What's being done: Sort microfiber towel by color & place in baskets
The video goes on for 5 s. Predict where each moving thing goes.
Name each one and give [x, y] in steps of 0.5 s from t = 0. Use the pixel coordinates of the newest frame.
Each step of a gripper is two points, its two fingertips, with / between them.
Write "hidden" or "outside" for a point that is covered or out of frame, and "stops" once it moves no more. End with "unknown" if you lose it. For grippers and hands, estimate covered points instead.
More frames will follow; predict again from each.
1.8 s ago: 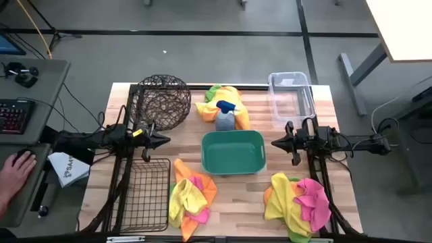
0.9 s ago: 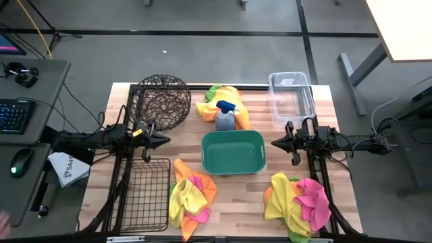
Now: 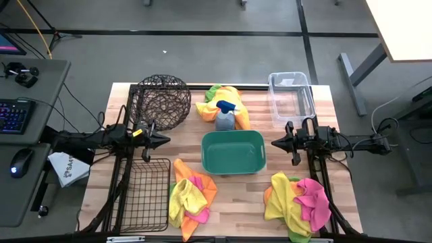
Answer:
pink microfiber towel: [313, 204] [313, 204] [313, 204] [313, 204] [313, 204] [313, 204] [313, 204] [313, 204] [314, 205] [280, 157] [277, 121]
robot's right gripper: [271, 143]/[271, 143] [271, 143]/[271, 143] [271, 143]/[271, 143] [274, 137]/[274, 137] [284, 135]/[284, 135] [304, 190]/[307, 186] [320, 192]/[326, 184] [317, 200]/[324, 193] [320, 199]/[321, 198] [291, 153]/[291, 153] [310, 73]/[310, 73]

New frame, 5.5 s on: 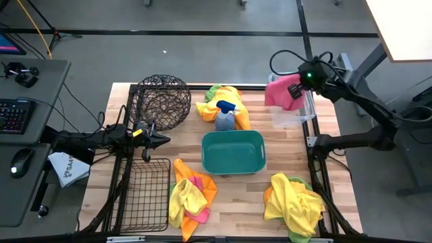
pink microfiber towel: [284, 92] [287, 102] [289, 108] stops
robot's left gripper: [170, 140]/[170, 140] [170, 140]/[170, 140] [170, 140]/[170, 140] [170, 140]/[170, 140] [170, 140]/[170, 140] [168, 137]/[168, 137] [177, 136]/[177, 137] [196, 195]/[191, 202] [212, 207]/[206, 213] [212, 212]/[206, 217] [204, 212]/[203, 214]
robot's right gripper: [303, 76]/[303, 76] [294, 88]/[294, 88] [288, 105]/[293, 103] [276, 91]/[285, 88] [266, 151]/[270, 144] [261, 173]/[269, 164] [260, 161]/[268, 151] [272, 157]/[279, 145] stops

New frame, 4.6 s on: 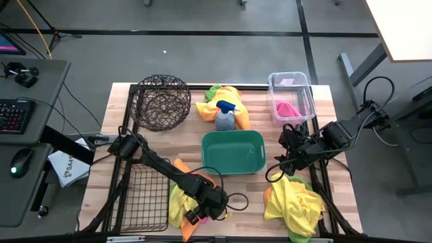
pink microfiber towel: [197, 202] [197, 204] [221, 188] [225, 170] [228, 145] [225, 125] [229, 122] [232, 128] [246, 130] [288, 105] [304, 90]
yellow microfiber towel: [186, 201] [185, 202] [205, 194] [218, 195] stops
robot's left gripper: [212, 211]/[207, 216] [203, 214]/[203, 214] [218, 201]/[218, 201] [215, 146]/[215, 146] [229, 110]/[229, 110] [229, 92]/[229, 92] [232, 97]/[232, 97] [234, 103]/[234, 103] [224, 86]/[226, 91] [187, 103]/[193, 111] [200, 138]/[204, 146]
robot's right gripper: [275, 158]/[281, 144] [274, 156]/[280, 143] [271, 157]/[277, 143] [256, 160]/[258, 145] [231, 142]/[235, 124] [221, 129]/[231, 114] [224, 113]/[237, 100] [219, 113]/[231, 98] [231, 115]/[232, 115] [288, 79]/[288, 79] [291, 61]/[291, 61]

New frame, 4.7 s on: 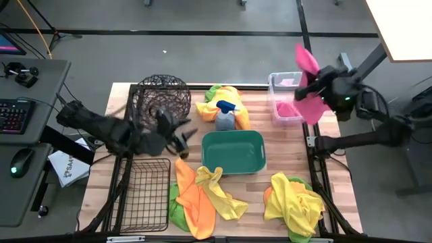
pink microfiber towel: [309, 89] [300, 90] [291, 90] [290, 97] [289, 102] [288, 107] [288, 106] [286, 110] stops
robot's left gripper: [192, 121]/[197, 129] [198, 139]/[201, 147] [179, 139]/[181, 149] [177, 135]/[179, 145] [177, 135]/[179, 146] [178, 138]/[179, 148] [179, 135]/[181, 145] [182, 133]/[184, 144] [202, 174]/[201, 183] [196, 179]/[198, 188] [200, 172]/[203, 180]
robot's right gripper: [303, 68]/[304, 68] [287, 57]/[287, 57] [285, 76]/[285, 76] [284, 96]/[284, 96] [285, 107]/[285, 107] [286, 103]/[292, 98] [286, 105]/[293, 100] [279, 100]/[285, 98] [291, 114]/[295, 109] [305, 112]/[309, 107] [302, 111]/[306, 105]

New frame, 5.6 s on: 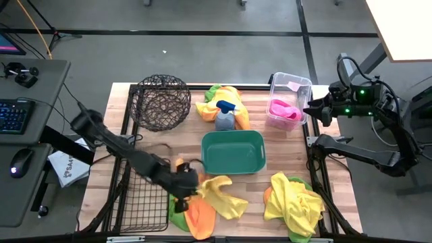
yellow microfiber towel: [222, 197] [170, 112] [158, 102] [156, 111] [159, 110] [163, 110] [161, 113] stops
yellow microfiber towel: [222, 107] [222, 107] [222, 107] [222, 107] [222, 107] [222, 107] [222, 107] [222, 107] [222, 107] [222, 106] [213, 95]
robot's left gripper: [197, 192]/[197, 192] [151, 84]/[151, 84] [151, 97]/[151, 97] [165, 92]/[165, 92] [171, 93]/[172, 94] [177, 84]/[182, 91] [196, 96]/[196, 106] [204, 103]/[202, 113] [202, 102]/[200, 111] [200, 105]/[200, 105] [200, 77]/[200, 77]
robot's right gripper: [302, 110]/[306, 104] [302, 109]/[307, 103] [302, 104]/[308, 99] [299, 97]/[305, 94] [292, 95]/[298, 91] [292, 94]/[298, 92] [292, 95]/[298, 94] [292, 100]/[299, 97] stops

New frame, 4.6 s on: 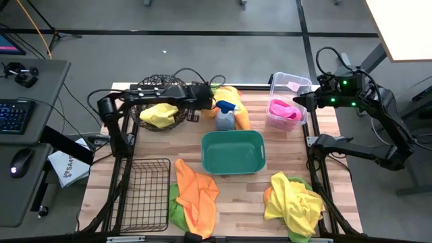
yellow microfiber towel: [222, 105] [211, 92] [176, 68] [168, 91] [169, 103] stops
robot's left gripper: [200, 102]/[200, 102] [199, 75]/[199, 75] [163, 37]/[163, 37] [151, 65]/[151, 65] [154, 103]/[154, 103] [154, 92]/[157, 94] [151, 98]/[158, 102] [165, 113]/[170, 115] [176, 117]/[179, 120] [179, 116]/[180, 121] [180, 115]/[181, 120]
robot's right gripper: [292, 100]/[299, 97] [292, 100]/[299, 96] [292, 97]/[299, 93] [292, 96]/[299, 92] [293, 94]/[300, 91] [291, 94]/[298, 91] [287, 103]/[294, 98] [296, 145]/[302, 143] [286, 183]/[293, 179] [284, 202]/[295, 198] [287, 201]/[288, 201]

